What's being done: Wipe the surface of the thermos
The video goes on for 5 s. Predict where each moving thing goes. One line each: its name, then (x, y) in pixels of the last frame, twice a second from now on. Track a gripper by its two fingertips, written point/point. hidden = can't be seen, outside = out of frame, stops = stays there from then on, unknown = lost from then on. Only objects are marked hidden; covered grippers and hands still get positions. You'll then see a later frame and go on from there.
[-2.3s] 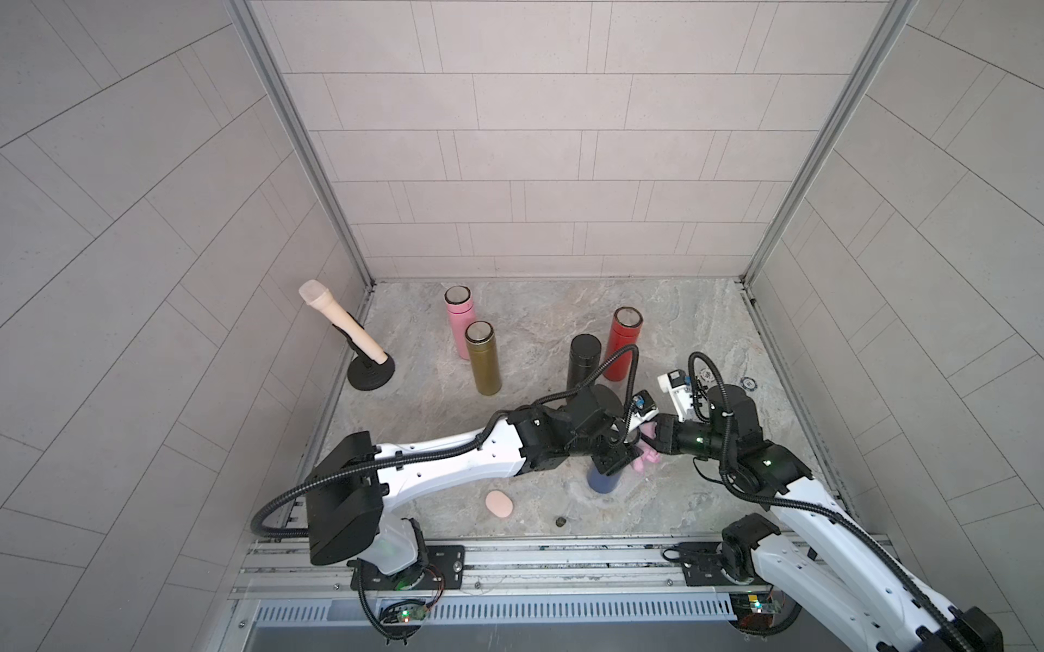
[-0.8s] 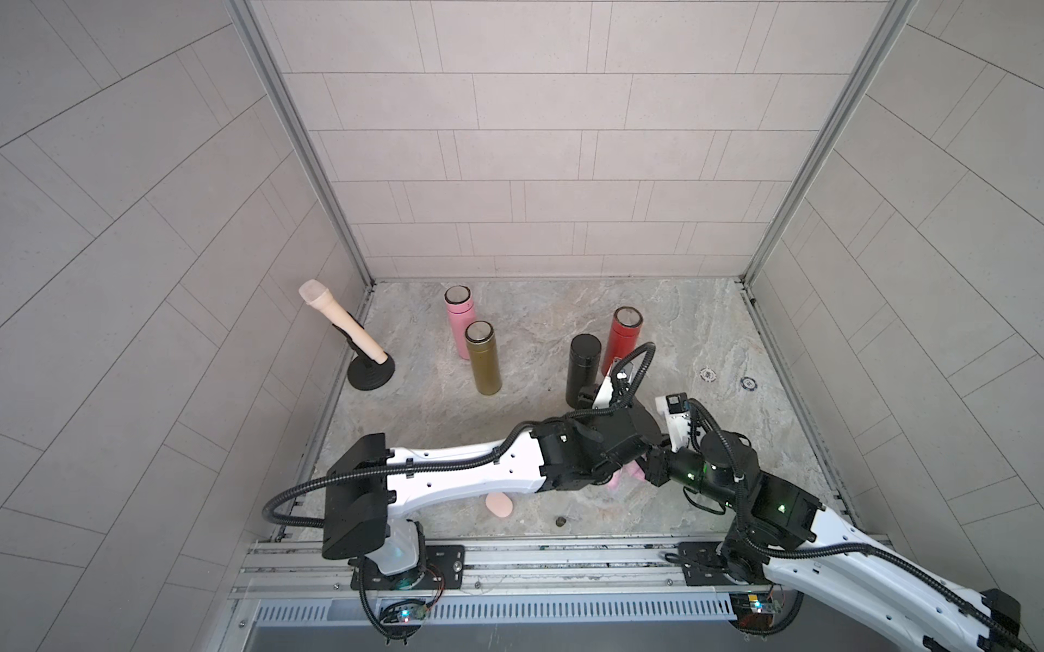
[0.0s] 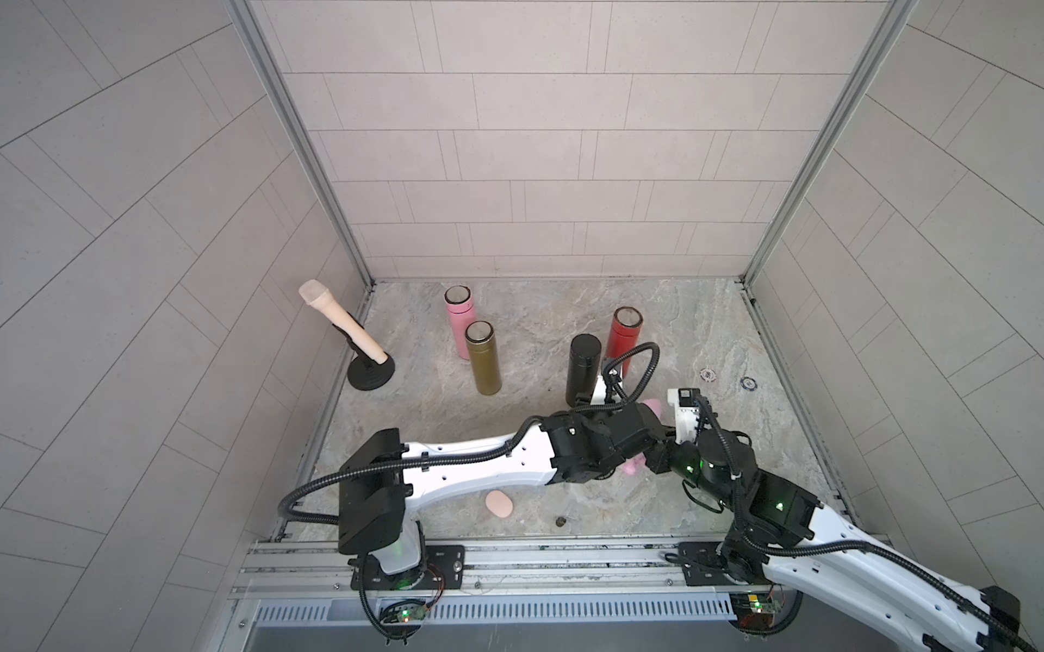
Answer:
blue thermos: hidden hidden hidden hidden hidden (612, 440) (609, 436) (608, 430) (607, 417) hidden hidden
pink cloth: (639, 437) (634, 427) (622, 436) (608, 448) (629, 444) (638, 424) (636, 417) (631, 447) (616, 446) (608, 442) (633, 444)
left gripper: (643, 443)/(613, 438) (635, 432)/(604, 430) (633, 423)/(603, 421) (633, 414)/(604, 412) (629, 426)/(604, 414) (624, 434)/(602, 415) (622, 433)/(599, 414) (624, 424)/(598, 409) (625, 407)/(595, 400) (626, 404)/(595, 401) (624, 427)/(595, 416)
right gripper: (638, 447)/(641, 437) (632, 437)/(636, 427) (623, 437)/(627, 428) (613, 440)/(617, 430) (625, 438)/(628, 429) (630, 422)/(633, 413) (630, 416)/(633, 407) (628, 444)/(631, 436) (615, 447)/(619, 439) (607, 437)/(612, 430) (631, 441)/(636, 433)

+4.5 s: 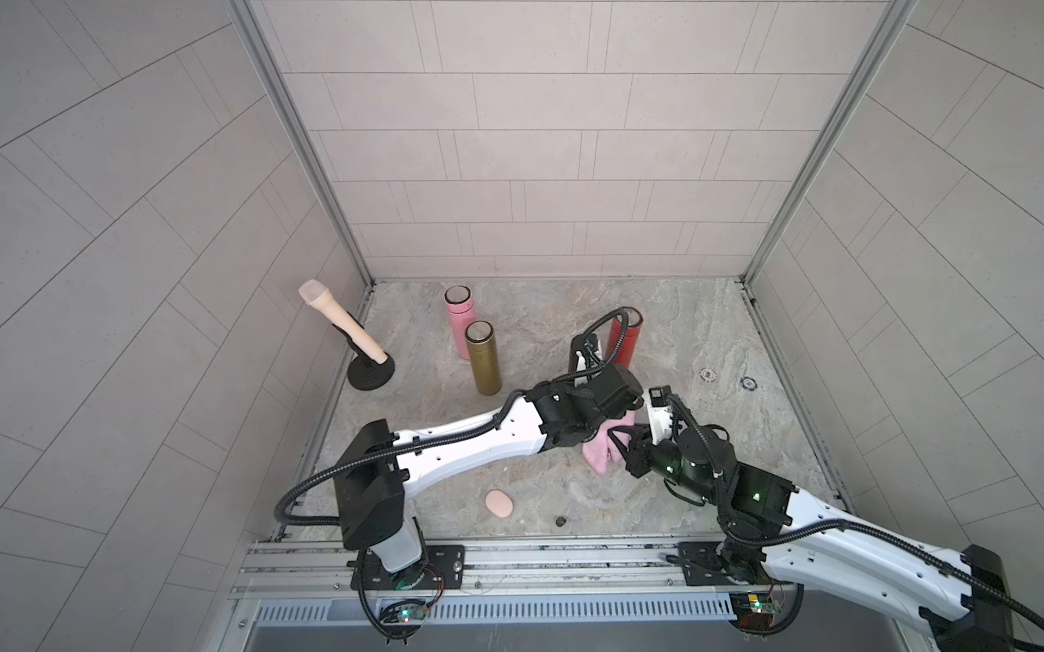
blue thermos: hidden hidden (611, 447) (618, 443) (616, 440) (613, 438) (611, 437) (609, 436) (612, 418) (617, 402) (614, 399)
pink cloth: (608, 440) (635, 444) (648, 440) (651, 413) (654, 411) (651, 414) (646, 411) (641, 410) (642, 429) (644, 444) (661, 421)
left gripper: (626, 404)/(595, 401) (624, 429)/(595, 417) (628, 445)/(601, 427) (632, 447)/(606, 428) (630, 447)/(605, 426) (627, 445)/(602, 424) (626, 442)/(600, 422) (624, 439)/(599, 419) (607, 421)/(601, 397) (594, 405)/(605, 377) (588, 403)/(599, 375)
right gripper: (607, 434)/(612, 427) (632, 441)/(637, 433) (643, 438)/(647, 429) (646, 413)/(651, 403) (648, 408)/(653, 399) (644, 410)/(648, 401) (638, 409)/(642, 399) (633, 409)/(637, 399) (639, 425)/(643, 417) (646, 438)/(651, 431) (662, 417)/(667, 410)

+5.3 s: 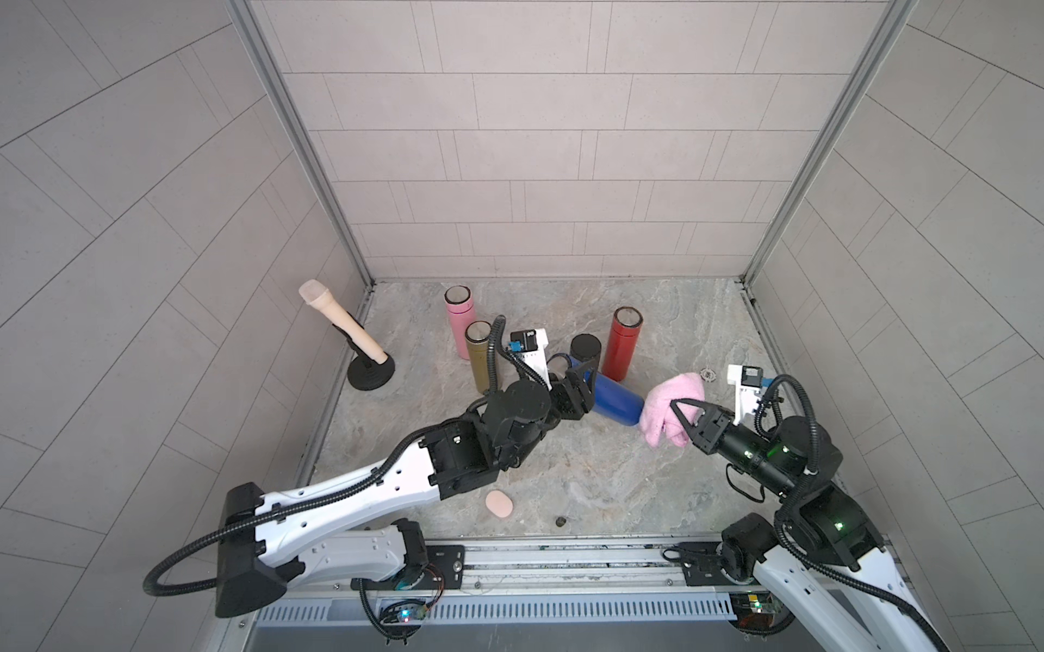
blue thermos: (608, 396) (606, 402) (608, 396) (617, 387) (619, 380) (614, 381) (600, 392) (563, 362) (532, 327) stops
pink cloth: (670, 409) (641, 419) (629, 434) (644, 424) (662, 414) (654, 415) (615, 429) (640, 420) (650, 402) (648, 394) (646, 391)
left gripper: (582, 401)/(592, 373) (588, 406)/(601, 379) (588, 401)/(600, 374) (589, 394)/(599, 365) (588, 387)/(598, 357) (585, 390)/(596, 360) (580, 399)/(593, 371) (545, 368)/(559, 340) (534, 324)/(529, 306) (556, 314)/(526, 309) (554, 315)/(524, 310)
right gripper: (670, 406)/(675, 399) (643, 416)/(648, 410) (630, 429)/(635, 422) (644, 420)/(649, 412) (659, 410)/(664, 402) (651, 412)/(656, 405) (614, 431)/(619, 424) (634, 422)/(639, 415) (646, 403)/(651, 397) (644, 394)/(649, 387) (641, 390)/(646, 383)

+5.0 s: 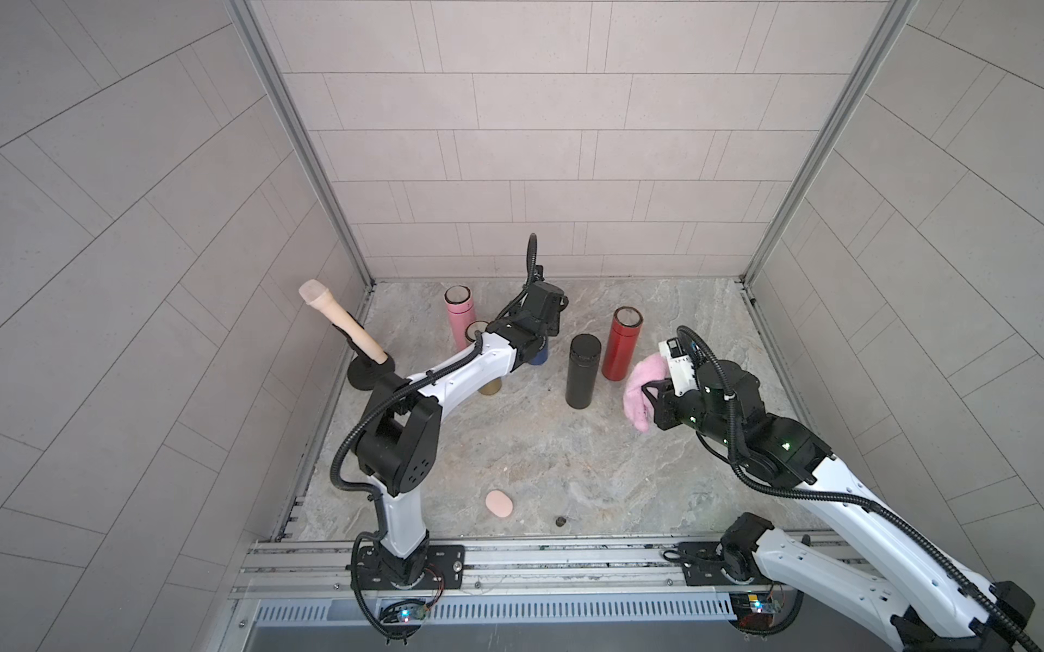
black thermos: (582, 370) (582, 370) (582, 370) (582, 370) (582, 370) (582, 370) (582, 370) (582, 370) (580, 384) (579, 394) (578, 402)
pink cloth: (646, 391) (648, 393) (650, 394) (659, 395) (669, 402) (670, 405) (669, 407) (667, 407) (650, 405) (607, 411) (595, 412)
left gripper: (555, 315)/(524, 310) (553, 315)/(521, 311) (552, 315)/(518, 310) (566, 316)/(529, 308) (585, 356)/(577, 335) (609, 377)/(576, 359) (603, 371)/(570, 356) (599, 367)/(569, 354) (595, 378)/(568, 363) (584, 399)/(571, 375) (583, 401)/(570, 378)
right gripper: (641, 390)/(646, 383) (643, 390)/(648, 384) (645, 391)/(650, 385) (655, 392)/(660, 386) (666, 400)/(671, 394) (667, 404)/(672, 397) (666, 404)/(671, 398) (663, 403)/(668, 396) (647, 402)/(652, 395) (604, 407)/(608, 399) (594, 407)/(599, 400)

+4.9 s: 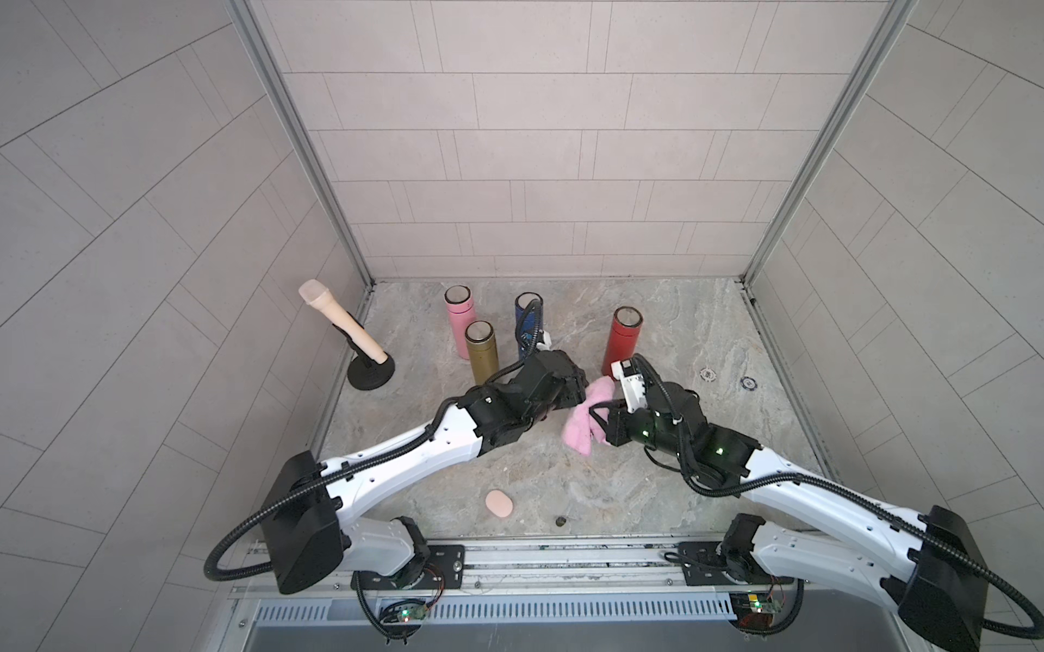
black thermos: (574, 396) (590, 418) (585, 417) (581, 416) (580, 418) (579, 416) (576, 411) (574, 409) (578, 410) (582, 412) (592, 419)
pink cloth: (589, 416) (613, 400) (622, 428) (619, 440) (613, 439) (609, 414) (594, 412) (589, 434) (599, 430) (607, 431) (620, 430)
left gripper: (581, 396)/(566, 375) (588, 414)/(580, 386) (588, 419)/(573, 396) (588, 421)/(568, 400) (589, 424)/(567, 404) (589, 424)/(566, 404) (587, 412)/(562, 397) (588, 402)/(560, 393) (595, 400)/(565, 393) (600, 399)/(570, 391) (606, 411)/(580, 397)
right gripper: (589, 411)/(594, 404) (607, 397)/(612, 390) (618, 424)/(623, 416) (613, 434)/(618, 425) (604, 431)/(609, 423) (600, 409)/(605, 401) (589, 408)/(594, 399) (587, 430)/(592, 422) (596, 427)/(601, 421) (605, 428)/(610, 421) (614, 425)/(618, 417)

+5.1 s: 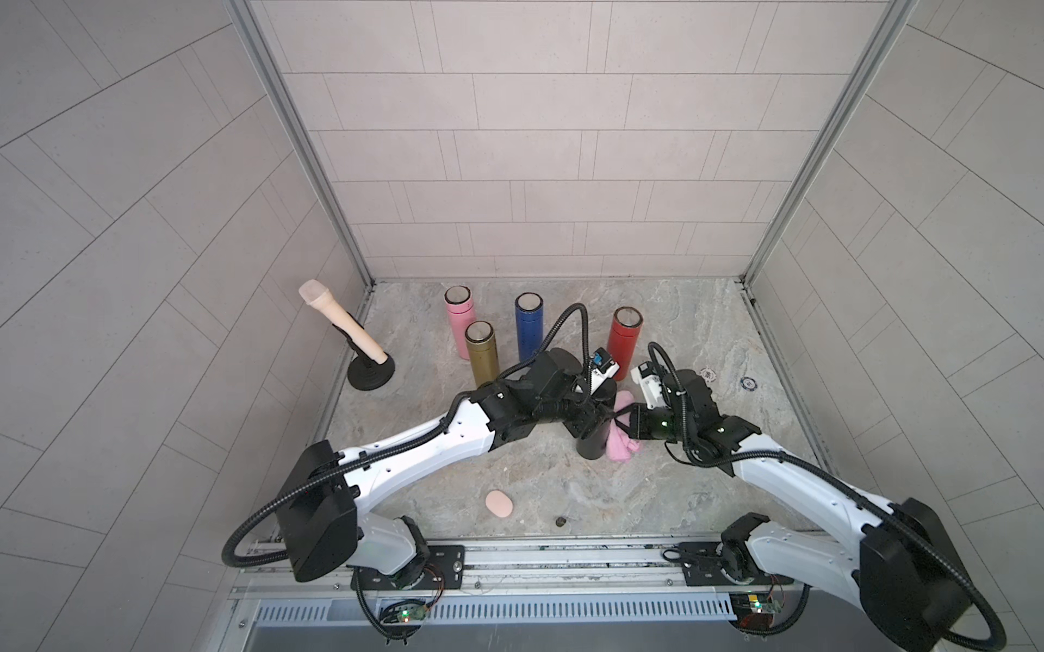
black thermos: (595, 422) (587, 419) (577, 407) hidden hidden hidden hidden (581, 427) (599, 435) (604, 435) (590, 416)
pink cloth: (621, 425) (631, 396) (621, 429) (600, 452) (581, 442) (581, 455) (587, 432) (646, 424) (625, 434) (621, 394) (626, 430)
left gripper: (608, 416)/(584, 399) (605, 411)/(579, 394) (595, 403)/(568, 390) (599, 419)/(568, 411) (600, 421)/(569, 416) (602, 417)/(571, 412) (602, 414)/(571, 407) (594, 421)/(568, 404) (612, 432)/(587, 412) (617, 434)/(590, 414) (604, 409)/(577, 393)
right gripper: (613, 419)/(617, 411) (625, 390)/(630, 381) (620, 425)/(625, 419) (597, 447)/(602, 440) (581, 440)/(586, 432) (579, 448)/(584, 442) (587, 432)/(592, 424) (644, 419)/(649, 412) (615, 424)/(618, 414) (615, 390)/(620, 381) (625, 425)/(630, 419)

